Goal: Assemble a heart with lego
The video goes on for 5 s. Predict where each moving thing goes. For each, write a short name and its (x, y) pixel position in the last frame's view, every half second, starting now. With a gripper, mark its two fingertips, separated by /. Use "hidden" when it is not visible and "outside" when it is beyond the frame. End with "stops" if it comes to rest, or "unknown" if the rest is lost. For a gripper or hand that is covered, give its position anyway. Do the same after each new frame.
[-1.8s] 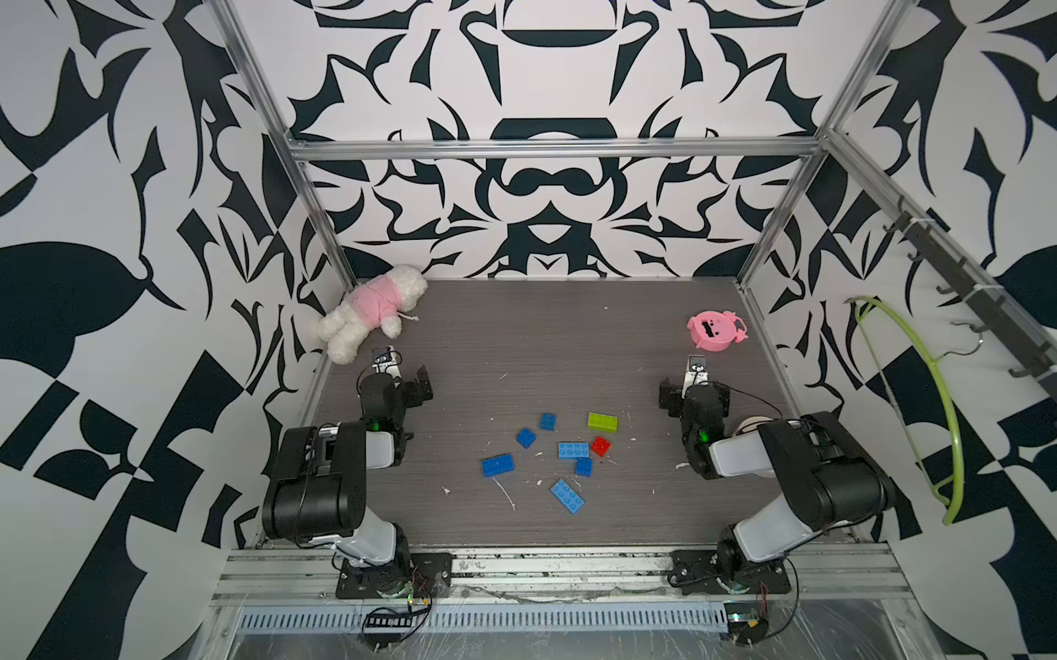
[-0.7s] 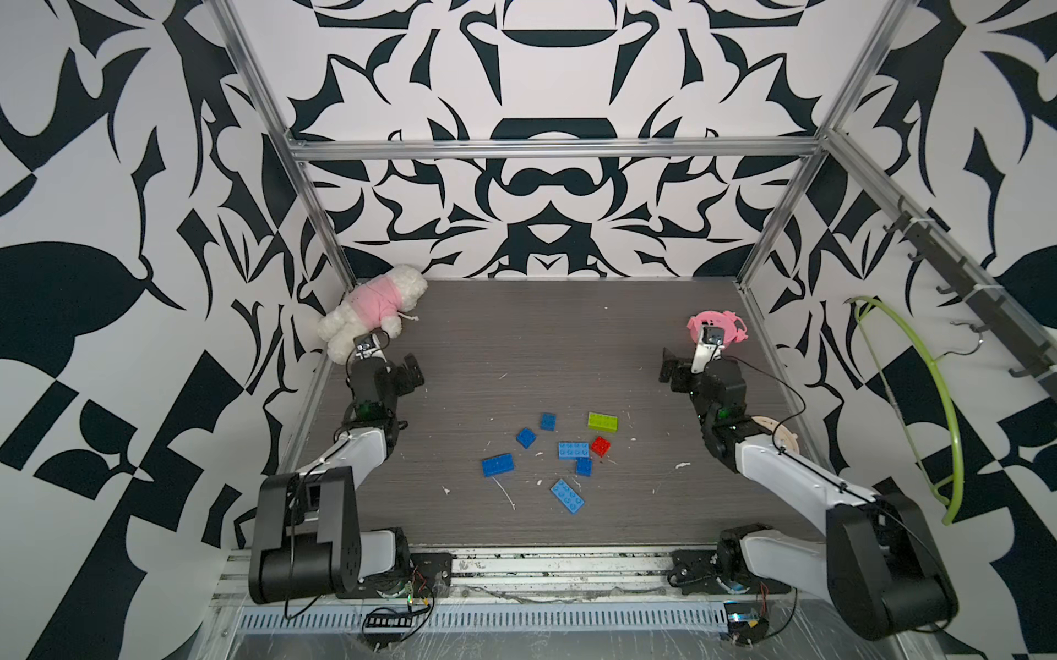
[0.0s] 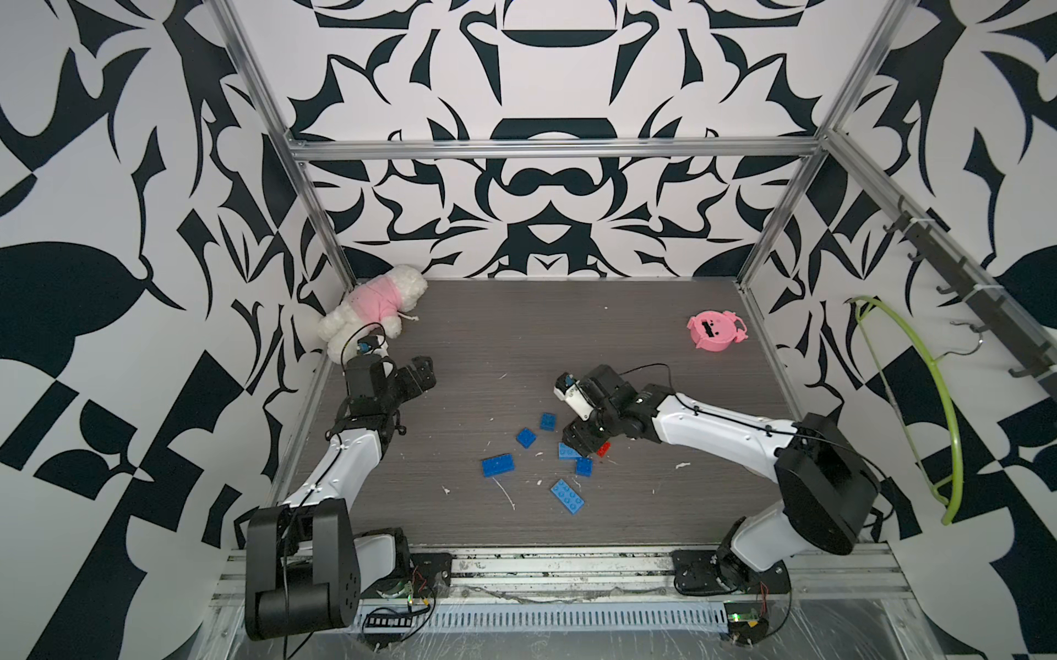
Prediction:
small dark blue brick: (547, 421) hidden hidden hidden (570, 403) stops
right gripper: (565, 439)/(586, 455) (538, 427)/(558, 437) (551, 414)/(568, 424) (562, 402)/(577, 413) (569, 405)/(586, 413) (592, 423)/(613, 416) stops

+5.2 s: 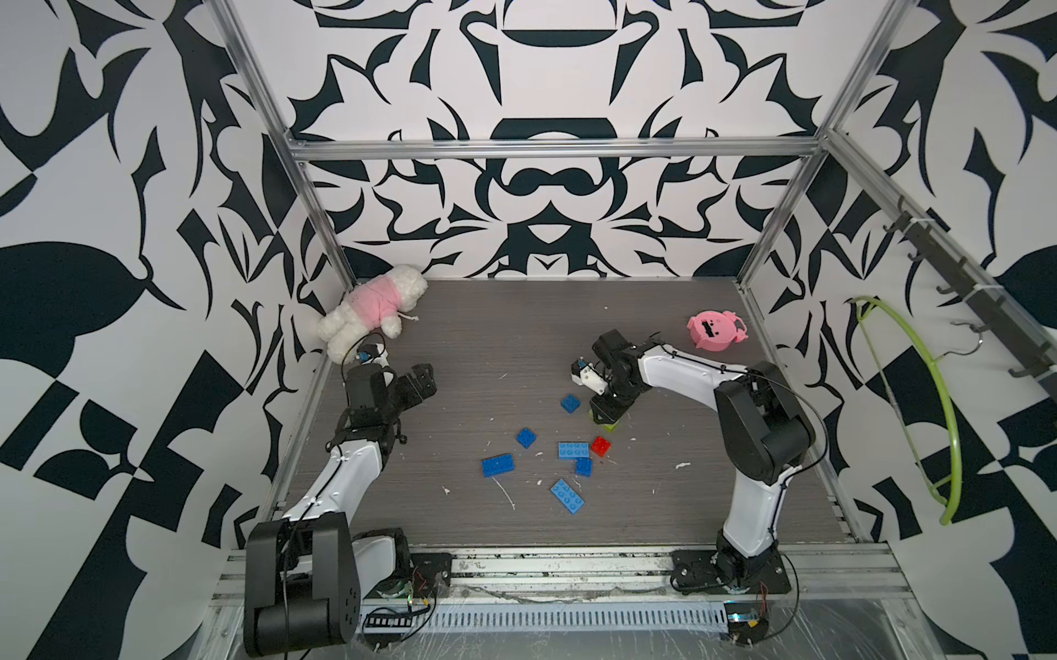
lime green brick: (603, 422) (575, 396) (575, 399) (573, 399) (573, 400) (573, 401) hidden hidden hidden hidden hidden
right gripper: (598, 426)/(611, 417) (570, 399)/(585, 393) (568, 404)/(583, 396) (566, 403)/(581, 394) (566, 402)/(583, 394) (552, 416)/(571, 410) (522, 447)/(542, 444) (535, 445)/(555, 445) (562, 451)/(584, 448) (569, 459)/(586, 450) (569, 461)/(583, 450)

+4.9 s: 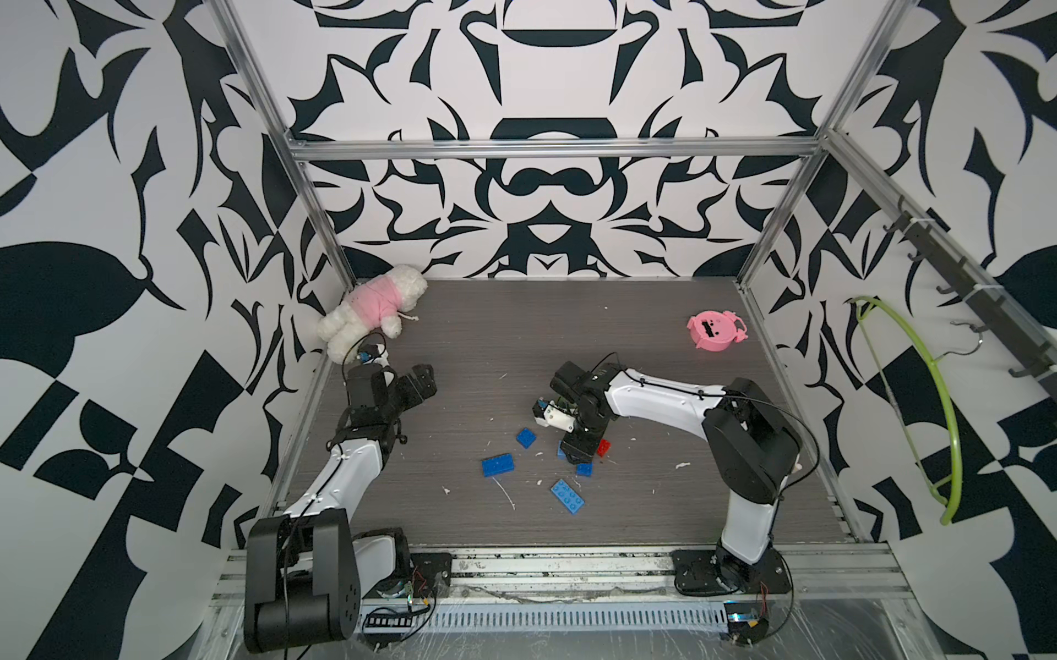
long light blue brick: (573, 450) (573, 450) (573, 450) (580, 421) (586, 398) stops
left gripper: (431, 366)/(415, 366) (431, 366)/(415, 366) (431, 366)/(415, 366) (488, 364)/(468, 357) (538, 364)/(515, 352) (560, 377)/(535, 362) (565, 382)/(540, 365) stops
right gripper: (570, 462)/(585, 450) (566, 457)/(580, 447) (566, 457)/(580, 447) (575, 426)/(589, 417) (580, 401)/(595, 393) (577, 402)/(592, 394) stops

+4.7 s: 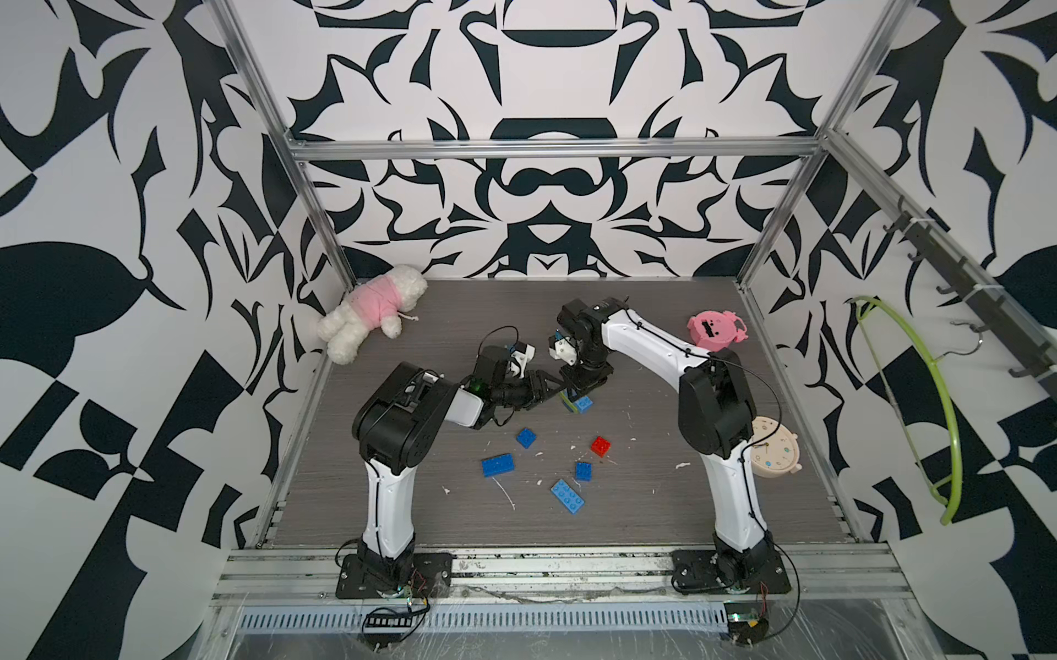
left gripper: (563, 386)/(542, 370) (562, 387)/(540, 372) (562, 389)/(539, 374) (556, 389)/(532, 377) (552, 384)/(528, 373) (552, 381)/(528, 370) (550, 375)/(526, 364) stops

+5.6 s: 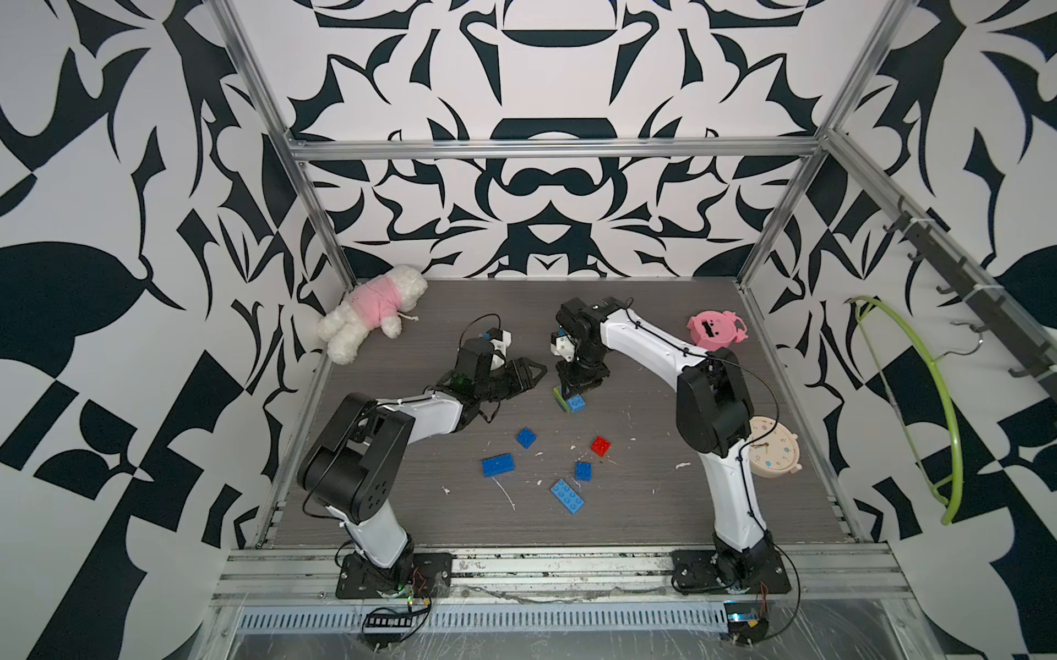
left gripper: (547, 368)/(522, 358) (547, 369)/(523, 358) (548, 369)/(524, 357) (547, 369)/(523, 357) (546, 371)/(522, 359) (547, 375)/(524, 363) (549, 378)/(526, 366) (548, 381)/(525, 368) (556, 401)/(535, 387) (576, 428)/(558, 410) (568, 412)/(553, 393)
right gripper: (565, 398)/(580, 391) (564, 399)/(579, 392) (563, 399)/(578, 393) (563, 399)/(579, 393) (573, 392)/(593, 385) (588, 387)/(614, 380) (575, 403)/(598, 395) (579, 411)/(596, 403) (588, 397)/(600, 389) (561, 373)/(574, 366) (559, 386)/(572, 379)

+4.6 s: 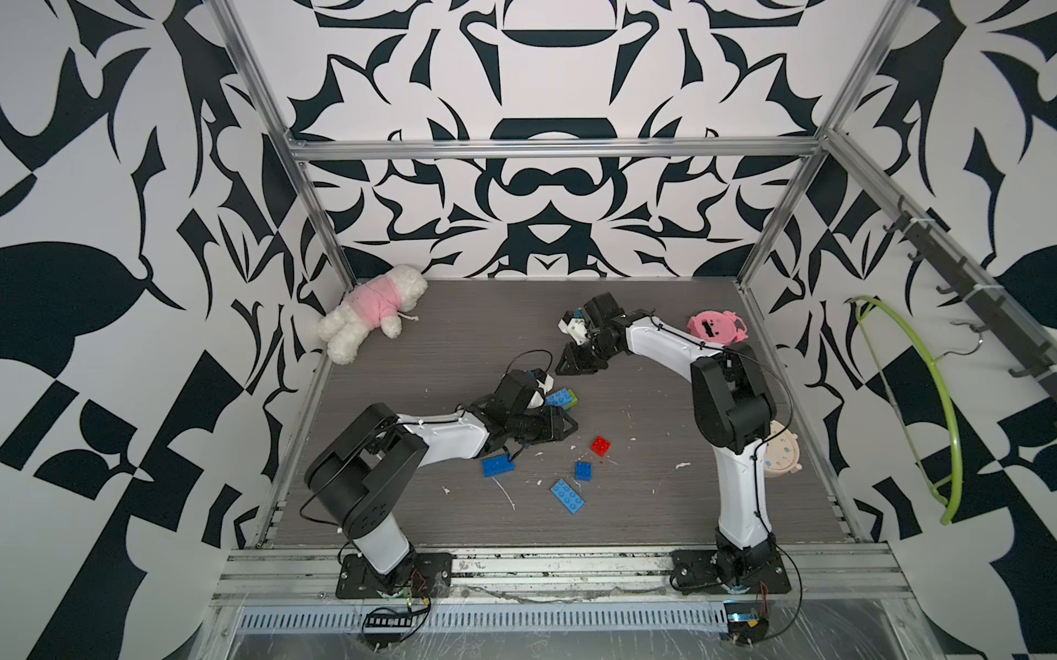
small red brick: (600, 446) (600, 446) (600, 446) (600, 446) (600, 446) (599, 445) (586, 423) (577, 407) stops
left gripper: (578, 427)/(560, 409) (565, 408)/(552, 389) (552, 404)/(539, 387) (547, 400)/(533, 384) (544, 399)/(529, 382) (539, 403)/(525, 387) (542, 399)/(527, 383) (548, 393)/(531, 378) stops
right gripper: (557, 371)/(570, 365) (560, 389)/(573, 383) (587, 401)/(603, 406) (596, 420)/(612, 433) (596, 439)/(610, 455) (592, 437)/(607, 452) (580, 415)/(594, 430) (571, 399)/(585, 414) stops

